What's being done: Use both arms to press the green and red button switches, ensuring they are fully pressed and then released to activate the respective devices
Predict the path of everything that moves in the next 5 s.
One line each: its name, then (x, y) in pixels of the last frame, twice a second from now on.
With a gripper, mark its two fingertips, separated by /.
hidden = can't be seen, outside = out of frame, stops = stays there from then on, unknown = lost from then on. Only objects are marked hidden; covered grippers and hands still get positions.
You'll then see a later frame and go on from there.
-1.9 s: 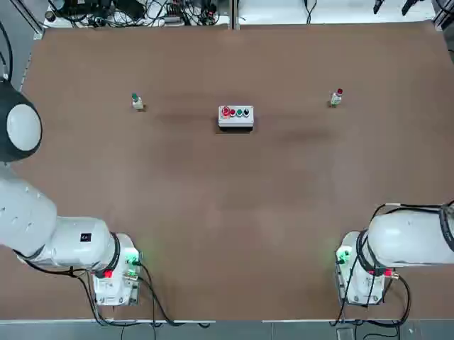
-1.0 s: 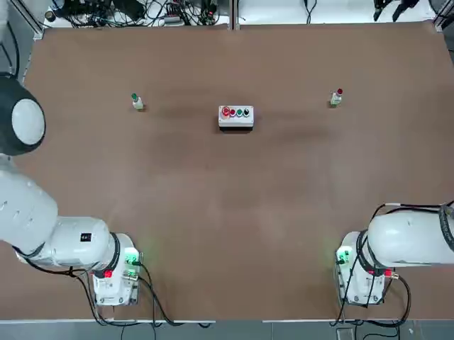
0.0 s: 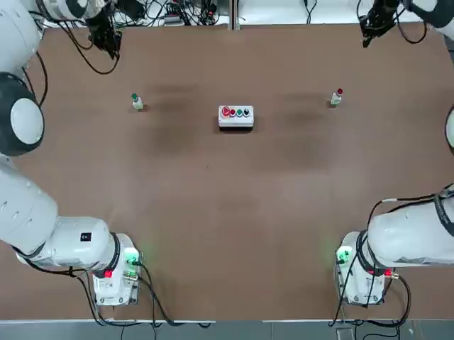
left gripper: (113, 59)/(118, 59) (117, 72)/(119, 72) (122, 85)/(125, 85) (127, 93)/(129, 92) (131, 96)/(133, 95) (133, 97)/(135, 96) stops
right gripper: (364, 47)/(366, 47) (355, 60)/(358, 60) (348, 76)/(350, 76) (345, 85)/(347, 86) (342, 90)/(344, 91) (340, 92)/(342, 92) stops

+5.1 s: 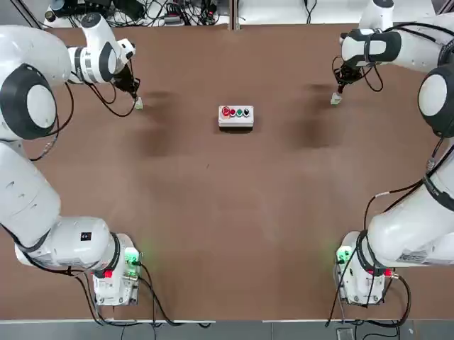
left gripper: (134, 99)/(136, 98) (134, 98)/(136, 98) (134, 98)/(136, 98) (132, 93)/(135, 92) (121, 73)/(127, 73) (108, 50)/(118, 51) outside outside outside outside outside
right gripper: (338, 93)/(340, 93) (338, 93)/(340, 93) (338, 93)/(340, 94) (338, 94)/(340, 95) (339, 95)/(341, 96) (339, 95)/(341, 96) (339, 93)/(341, 94) (339, 90)/(343, 91) (342, 81)/(350, 81) (345, 72)/(357, 72) (348, 64)/(363, 64)

